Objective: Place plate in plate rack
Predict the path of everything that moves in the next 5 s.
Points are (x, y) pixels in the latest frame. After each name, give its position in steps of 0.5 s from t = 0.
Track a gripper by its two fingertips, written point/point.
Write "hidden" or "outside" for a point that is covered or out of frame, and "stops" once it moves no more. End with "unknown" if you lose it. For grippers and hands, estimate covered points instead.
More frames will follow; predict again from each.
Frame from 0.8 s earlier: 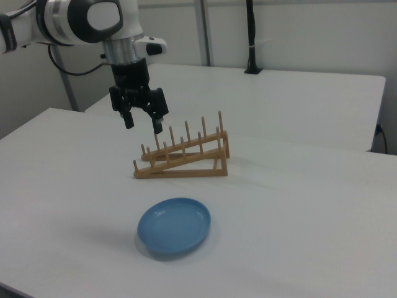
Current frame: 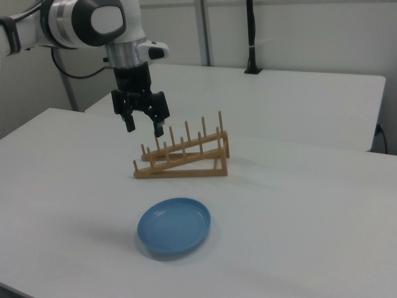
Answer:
blue plate: (174, 226) (174, 226) (174, 226) (174, 226) (174, 226) (176, 223) (177, 221) (181, 206) (185, 190) (192, 161) (200, 125)
gripper: (159, 135)/(133, 131) (163, 136)/(136, 132) (185, 169)/(156, 160) (217, 204)/(186, 194) (223, 223)/(196, 211) (216, 229)/(202, 223) (211, 229)/(207, 228) (209, 226)/(207, 225) (218, 197)/(216, 197) (219, 135)/(217, 136) (209, 83)/(208, 84)

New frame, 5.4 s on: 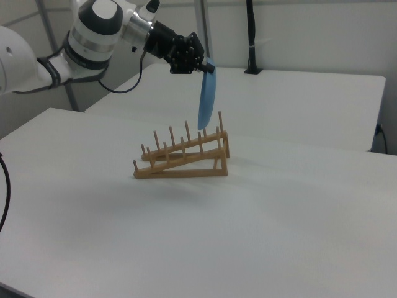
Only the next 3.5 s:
blue plate: (207, 94) (209, 100) (211, 106) (212, 111) (212, 116) (213, 120) stops
gripper: (214, 70)/(213, 71) (219, 76)/(218, 77) (214, 84)/(213, 85) (213, 96)/(212, 99) (213, 88)/(204, 103) (194, 94)/(178, 98) (156, 120)/(137, 113) (142, 144)/(120, 136)

